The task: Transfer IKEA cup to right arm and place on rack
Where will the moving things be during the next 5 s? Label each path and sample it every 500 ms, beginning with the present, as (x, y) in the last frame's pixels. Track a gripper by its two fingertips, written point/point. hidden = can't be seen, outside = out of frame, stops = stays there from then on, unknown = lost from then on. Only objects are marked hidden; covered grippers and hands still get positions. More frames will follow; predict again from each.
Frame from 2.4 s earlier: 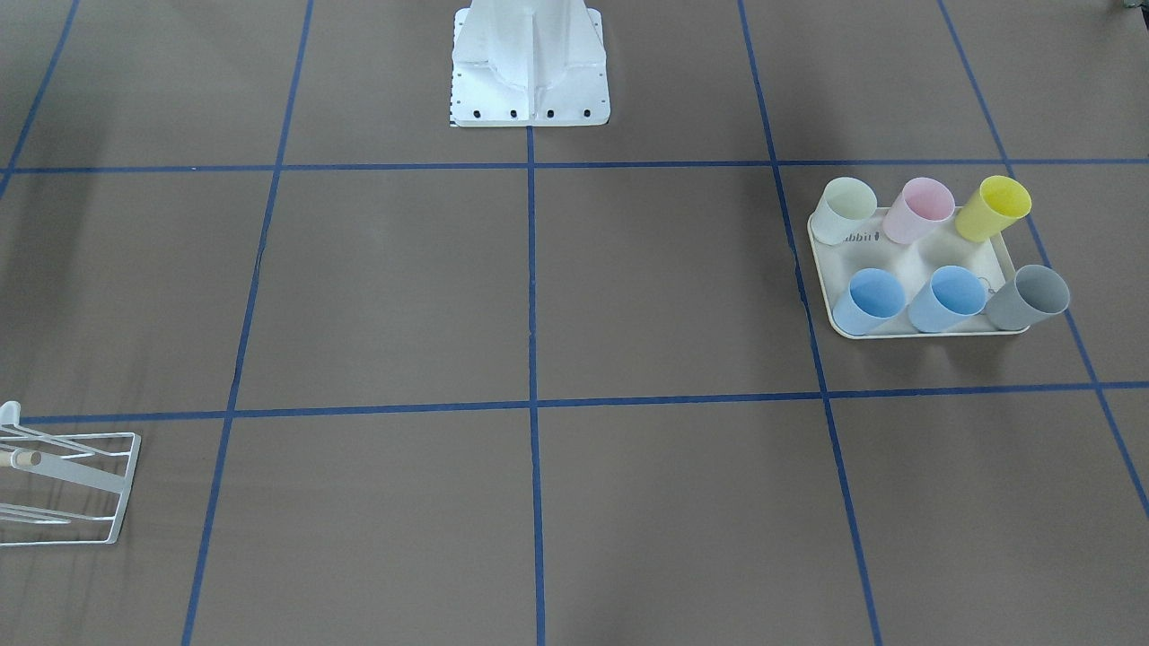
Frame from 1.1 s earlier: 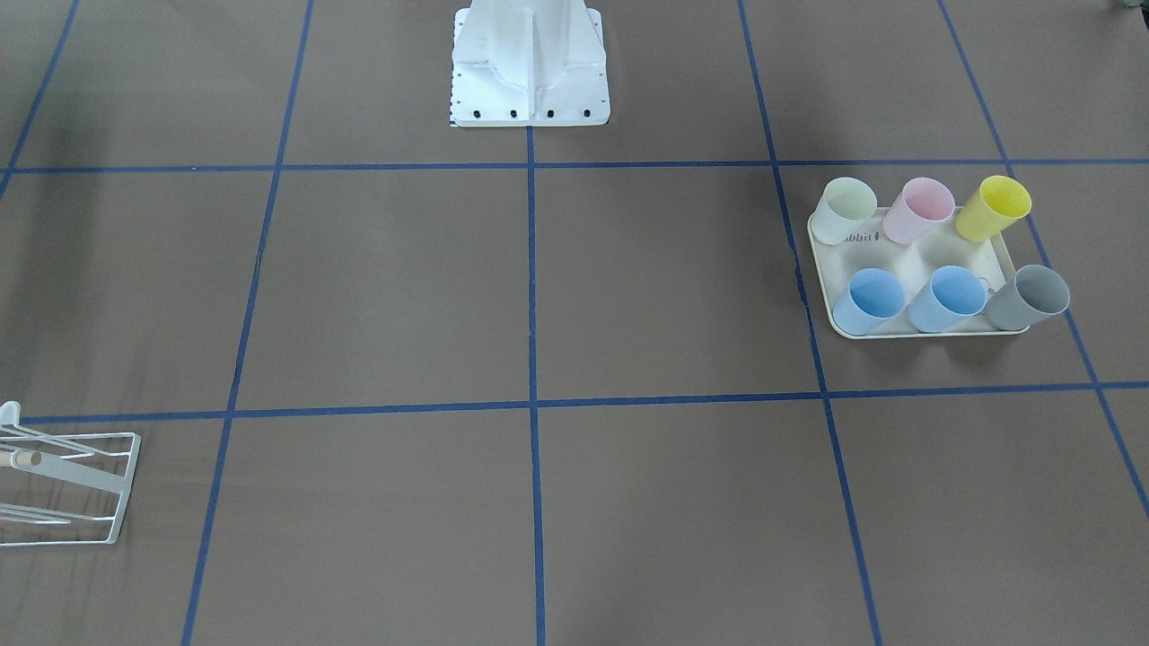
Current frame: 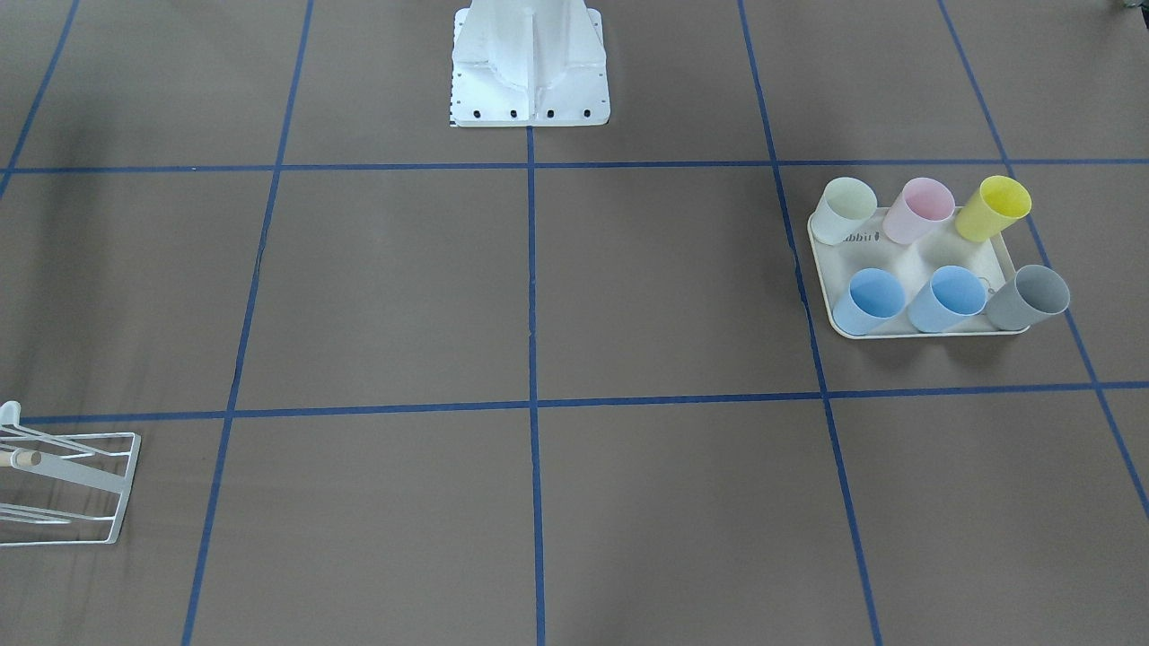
grey cup: (1027, 296) (1027, 296) (1027, 296) (1027, 296) (1026, 295) (1024, 295) (1010, 279) (961, 220) (913, 162) (812, 132) (689, 115)
robot's left gripper: outside outside/(1118, 234) (1141, 310)/(1069, 283) (1110, 322)/(1042, 298) (1094, 320)/(1040, 300) (1054, 310)/(1051, 308) (1098, 307)/(1095, 305) (1140, 276)/(1137, 275) (1012, 177)/(1009, 175) (758, 136)/(756, 134) (606, 117)/(604, 115)
robot's right gripper: outside (21, 181)/outside (141, 171)/(69, 206) (162, 171)/(90, 207) (163, 171)/(91, 207) (165, 171)/(94, 207) (182, 171)/(111, 211) (275, 172)/(215, 232) (373, 180)/(326, 246) (471, 163)/(437, 226) (521, 145)/(493, 208)

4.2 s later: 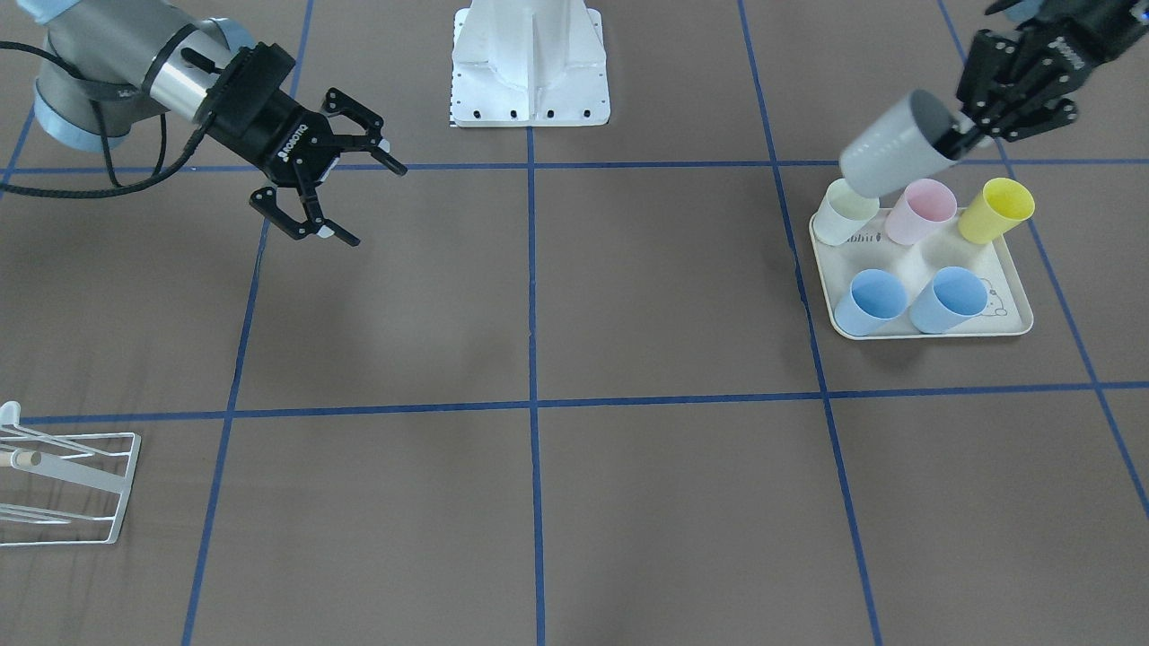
grey cup: (898, 144) (774, 127) (651, 110) (543, 98) (539, 118) (536, 129) (533, 129) (529, 132) (513, 153) (503, 165) hidden
robot's left gripper: (934, 158)/(932, 156) (696, 129)/(694, 127) (589, 117)/(587, 115) (581, 131)/(579, 129) (576, 142)/(574, 140) (571, 151)/(569, 149) (569, 150)/(567, 148) (571, 153)/(564, 147) (614, 175)/(569, 137) (775, 210)/(713, 172) (991, 224)/(910, 195)
robot's right gripper: (404, 176)/(361, 240) (495, 155)/(464, 218) (524, 143)/(496, 205) (530, 131)/(505, 193) (533, 125)/(508, 188) (534, 119)/(509, 182) (535, 121)/(513, 179) (536, 129)/(519, 173) (528, 133)/(510, 178) (464, 212)/(436, 254) (306, 323)/(262, 364)

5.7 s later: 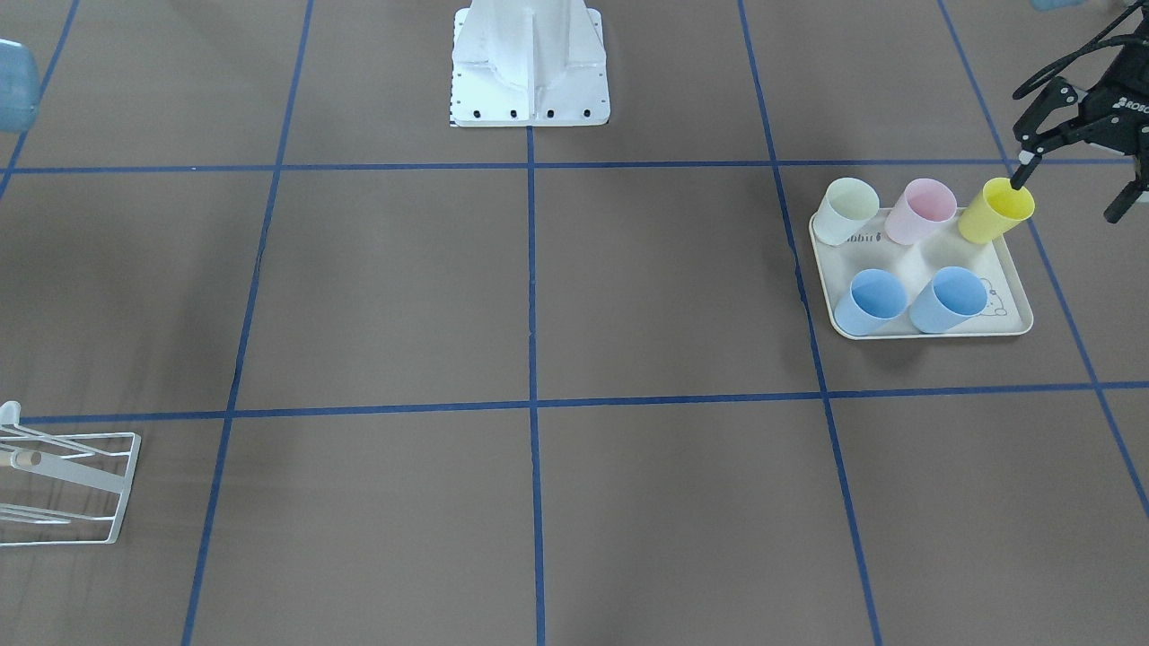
robot's left gripper: (1105, 217)/(1018, 187) (1105, 216)/(1018, 186) (1105, 217)/(1018, 186) (1105, 217)/(1018, 187) (1105, 218)/(1019, 187) (1105, 218)/(1018, 188) (1104, 219)/(1018, 189) (1104, 220)/(1018, 190) (1104, 221)/(1018, 191) (1112, 227)/(1028, 201) (1114, 254)/(1035, 234)
robot's right gripper: outside outside outside outside outside outside outside outside outside (8, 443)/outside (195, 338)/(122, 399)

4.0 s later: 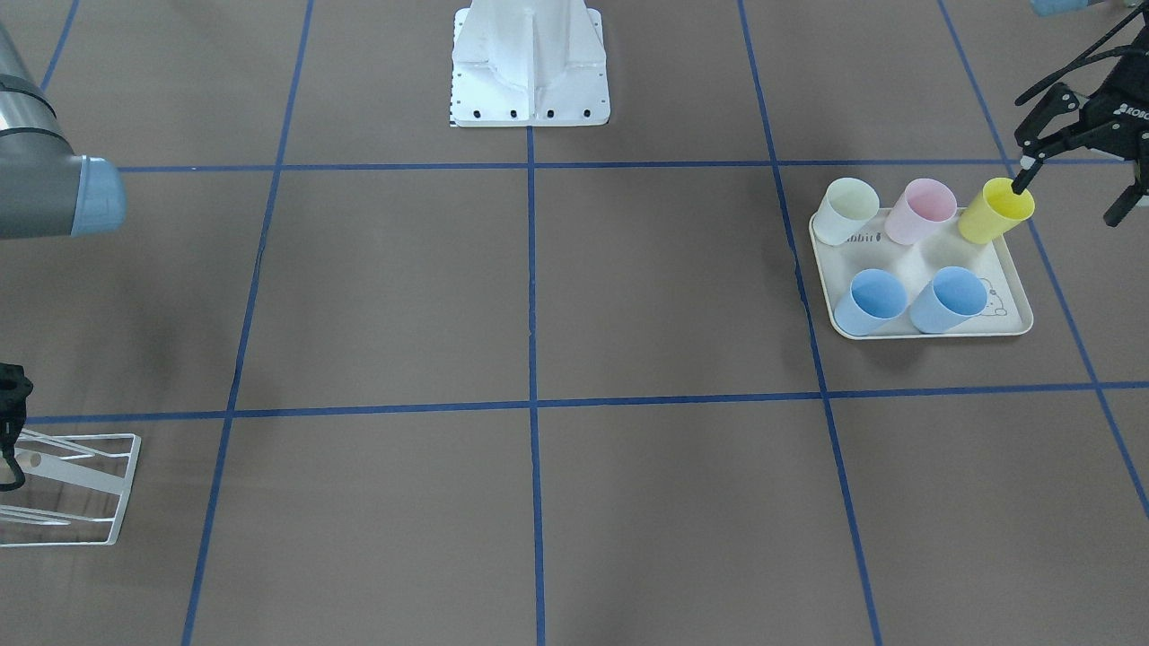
light blue cup: (948, 298) (948, 298) (948, 298) (948, 298) (946, 298) (944, 298) (940, 285) (931, 238) (864, 203) (752, 178) (639, 153)
robot's left gripper: (1104, 221)/(1019, 191) (1112, 227)/(1028, 202) (1112, 255)/(1033, 235) (1030, 284)/(967, 267) (1010, 303)/(958, 290) (983, 308)/(962, 302) (981, 305)/(980, 304) (992, 267)/(991, 266) (912, 192)/(911, 191) (718, 146)/(717, 145) (652, 157)/(651, 156)
robot's right gripper: outside (12, 442)/outside (199, 336)/(126, 397) (279, 283)/(208, 340) (283, 280)/(214, 336) (284, 280)/(215, 336) (293, 279)/(227, 335) (346, 269)/(292, 327) (440, 251)/(406, 311) (522, 207)/(497, 264) (560, 176)/(538, 232)

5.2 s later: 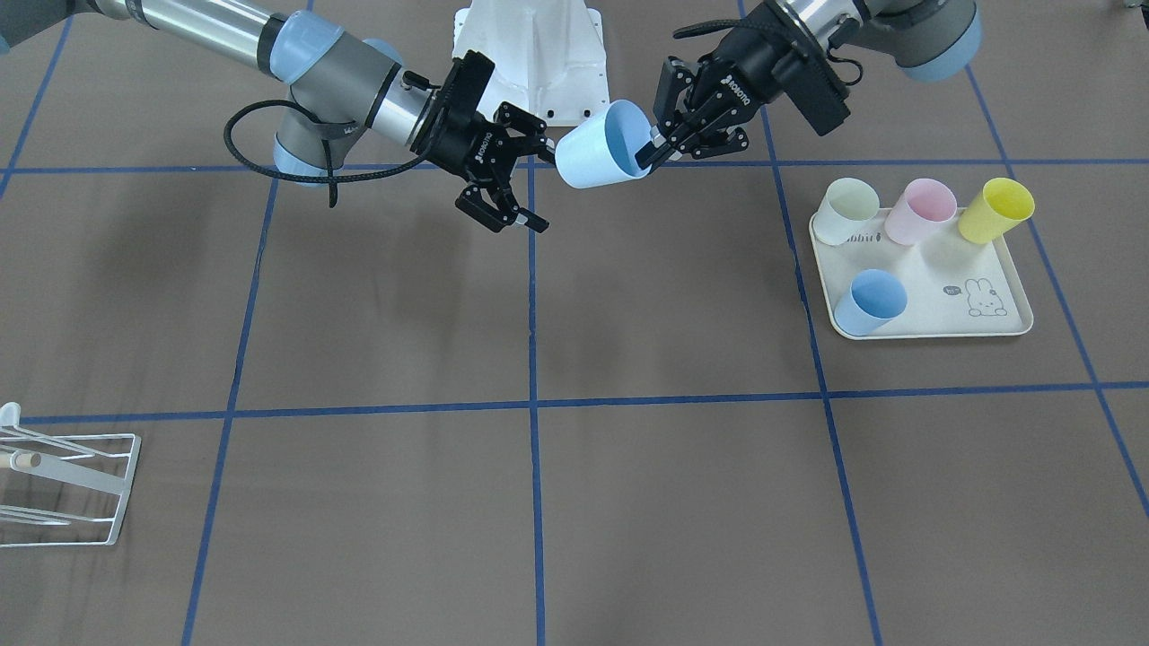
light blue cup: (603, 145) (593, 154) (583, 163) (578, 165) (575, 165) (564, 178) (543, 212) (422, 261) (256, 316) (91, 371) hidden
robot's left gripper: (643, 164)/(642, 164) (623, 173)/(623, 172) (616, 180)/(615, 179) (612, 181)/(611, 180) (611, 180)/(610, 180) (629, 188)/(604, 169) (731, 221)/(673, 187) (914, 234)/(843, 205) (1079, 219)/(998, 188) (1115, 208)/(1034, 175) (1115, 207)/(1035, 174)
robot's right gripper: (566, 169)/(545, 225) (576, 158)/(556, 215) (577, 157)/(557, 214) (577, 157)/(556, 214) (579, 161)/(562, 209) (577, 163)/(562, 204) (556, 194)/(538, 235) (486, 282)/(457, 320) (335, 312)/(296, 348) (86, 360)/(47, 401) outside

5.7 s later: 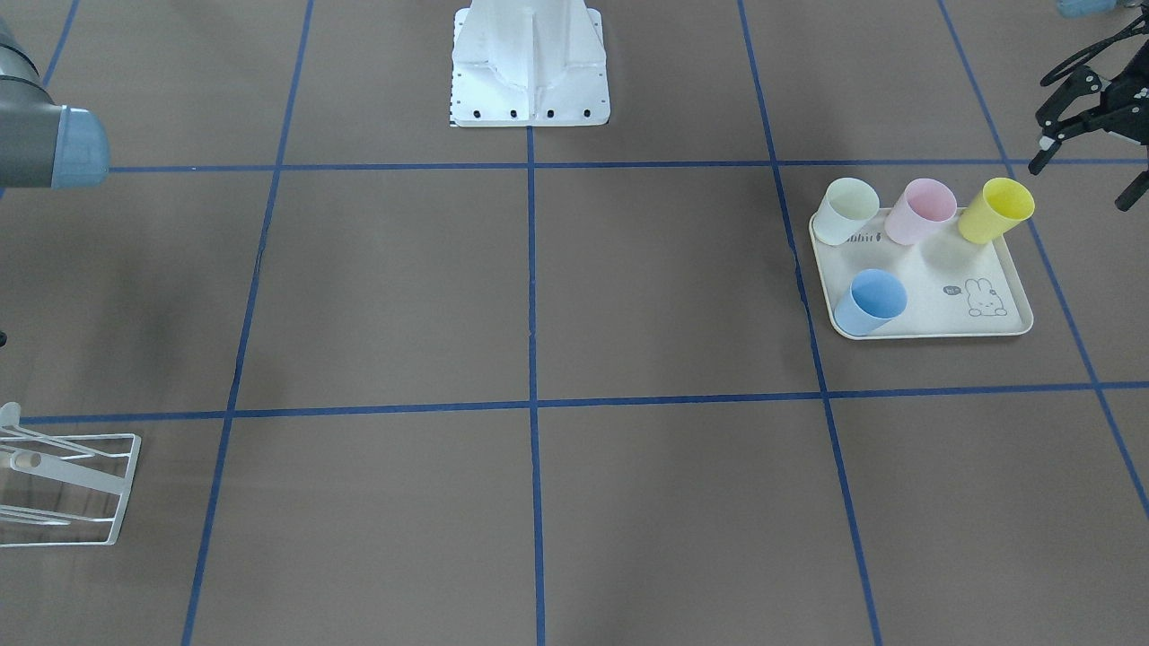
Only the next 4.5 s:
robot's left gripper: (1115, 206)/(1035, 173) (1115, 206)/(1035, 173) (1116, 206)/(1035, 174) (1115, 207)/(1035, 174) (1114, 208)/(1035, 175) (1114, 209)/(1034, 176) (1114, 209)/(1034, 176) (1114, 207)/(1035, 176) (1073, 206)/(1001, 180) (984, 255)/(922, 239)
robot's right gripper: outside outside outside outside outside outside outside outside (141, 391)/(69, 444) (302, 302)/(232, 352)

